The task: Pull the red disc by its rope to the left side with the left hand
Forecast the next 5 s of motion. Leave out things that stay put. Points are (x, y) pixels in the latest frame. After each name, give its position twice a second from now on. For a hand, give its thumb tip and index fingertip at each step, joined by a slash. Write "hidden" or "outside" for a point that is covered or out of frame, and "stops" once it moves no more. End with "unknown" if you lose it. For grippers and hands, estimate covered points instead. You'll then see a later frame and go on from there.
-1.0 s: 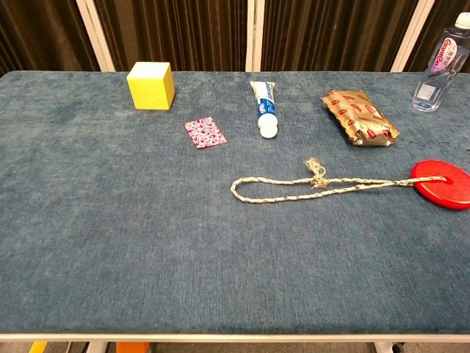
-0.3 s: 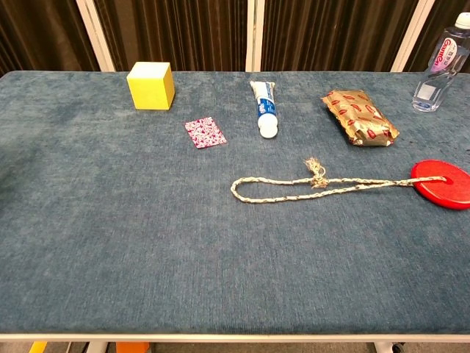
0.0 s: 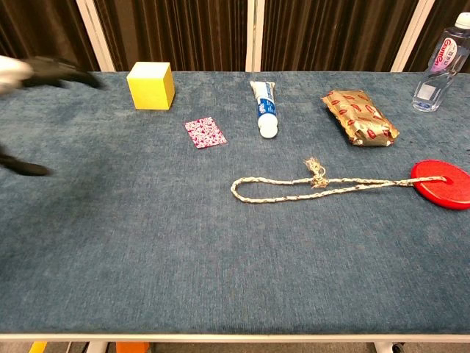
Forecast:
red disc: (443, 184) (443, 184) (443, 184) (443, 184) (433, 184) (392, 185) (360, 186) (247, 183) (87, 165) (57, 160) (57, 160)
knotted beige rope loop: (325, 185) (325, 185) (325, 185) (325, 185) (315, 186) (273, 189) (246, 178) (146, 150) (35, 136) (27, 129) (48, 109)
five-fingered robot hand: (49, 172)/(101, 86) (173, 215)/(234, 157) (190, 228)/(252, 181) (192, 232)/(258, 186) (189, 225)/(254, 186) (180, 210)/(236, 180) (164, 170)/(185, 164) (92, 125)/(104, 113) outside outside (23, 76)/(43, 60)

